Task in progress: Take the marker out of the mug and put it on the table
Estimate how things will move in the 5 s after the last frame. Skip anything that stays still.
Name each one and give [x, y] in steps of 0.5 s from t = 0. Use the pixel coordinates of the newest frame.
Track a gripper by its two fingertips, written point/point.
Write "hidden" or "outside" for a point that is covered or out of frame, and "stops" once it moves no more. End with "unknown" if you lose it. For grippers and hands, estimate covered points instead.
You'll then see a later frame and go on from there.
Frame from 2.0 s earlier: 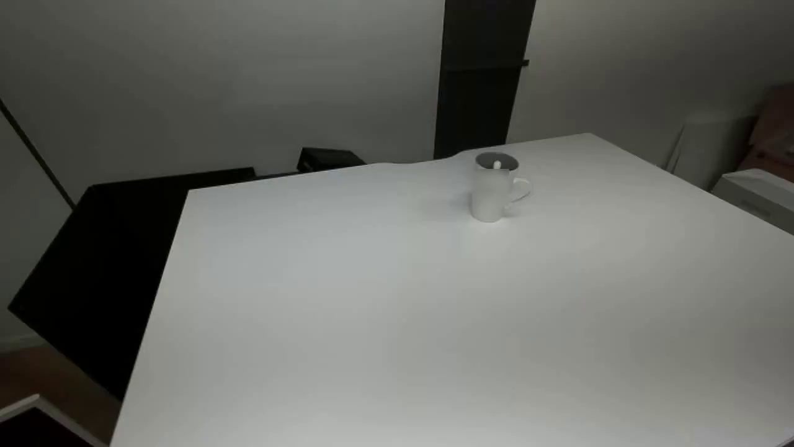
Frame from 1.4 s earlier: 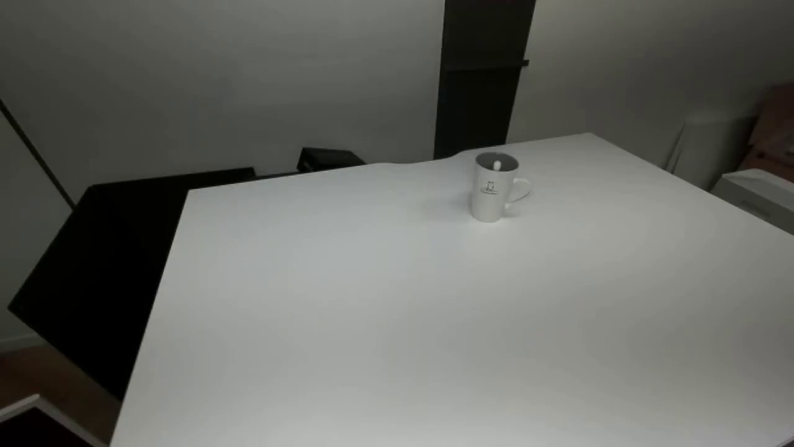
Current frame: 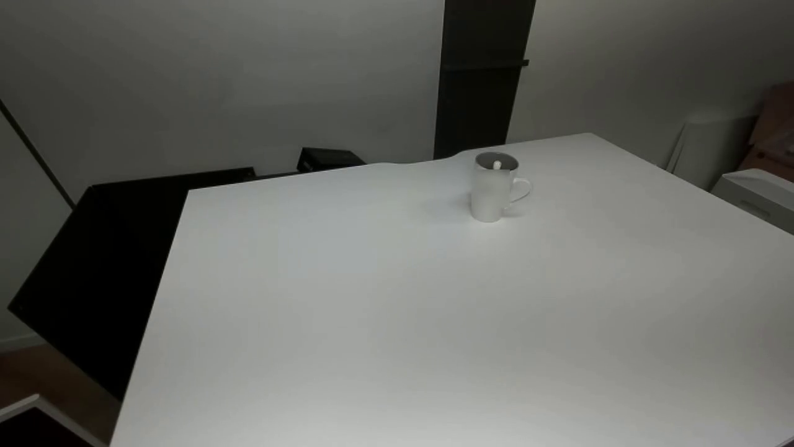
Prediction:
gripper: outside outside/[777, 39] [701, 46]/[683, 57] [634, 64]/[621, 80] [572, 77]/[562, 97] [540, 97]/[528, 120] [535, 111]/[525, 134] [537, 109]/[527, 135] [507, 135]/[500, 164] [499, 143]/[492, 173] [502, 142]/[495, 171]

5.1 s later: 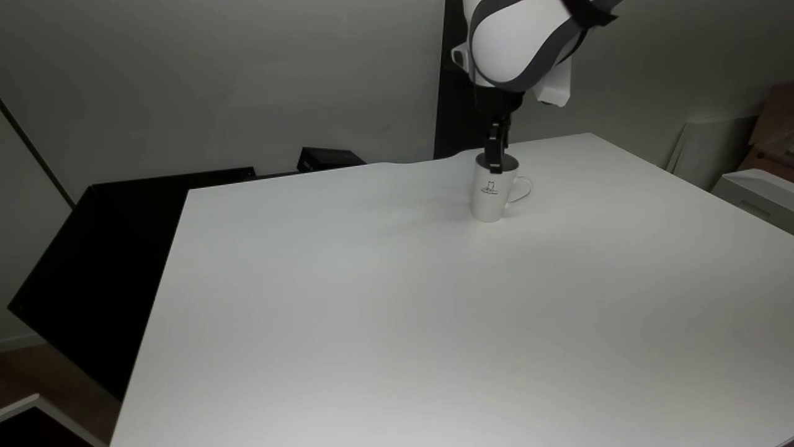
black marker with white cap: hidden [496, 183] [500, 176] [509, 157] [519, 116] [549, 99] [609, 155] [642, 243] [649, 291] [639, 293] [638, 294]
gripper: [501, 146]/[496, 171] [502, 158]/[499, 170] [505, 154]/[502, 162] [513, 123]/[510, 132] [521, 83]/[518, 91] [552, 55]/[548, 62] [618, 113]/[613, 118] [646, 208]/[640, 211] [654, 259]/[646, 262] [619, 239]/[606, 249] [589, 191]/[563, 209]

